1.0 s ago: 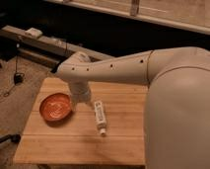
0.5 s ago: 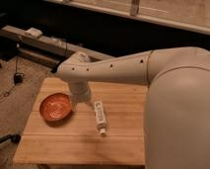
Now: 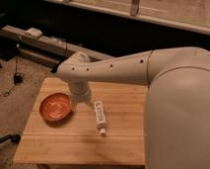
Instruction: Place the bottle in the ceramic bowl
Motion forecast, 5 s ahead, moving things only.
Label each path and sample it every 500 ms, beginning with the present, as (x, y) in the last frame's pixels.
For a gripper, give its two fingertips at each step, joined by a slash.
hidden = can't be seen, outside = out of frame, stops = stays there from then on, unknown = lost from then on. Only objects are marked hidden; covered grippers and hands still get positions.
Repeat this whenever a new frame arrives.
small clear bottle with white cap: (101, 118) (101, 118) (101, 118) (101, 118) (101, 118) (101, 118) (101, 118) (101, 118) (101, 118) (100, 117) (92, 110)
robot's right gripper: (74, 111)/(94, 109) (74, 111)/(94, 109) (74, 111)/(94, 109) (75, 111)/(95, 109) (85, 112)/(103, 110) (90, 112)/(108, 111) (91, 114)/(108, 112) (91, 115)/(107, 113) (92, 117)/(105, 114) (98, 115)/(100, 114) (91, 107)/(93, 106)

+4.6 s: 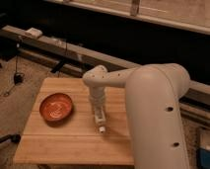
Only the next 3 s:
small clear bottle with white cap: (100, 116) (90, 109) (80, 103) (72, 102) (67, 103) (62, 105) (58, 109)
robot's right gripper: (98, 114)/(99, 113) (88, 105)/(89, 105) (77, 102)/(79, 102) (69, 102)/(71, 101) (58, 107)/(71, 99) (51, 110)/(68, 97) (51, 110)/(68, 97)

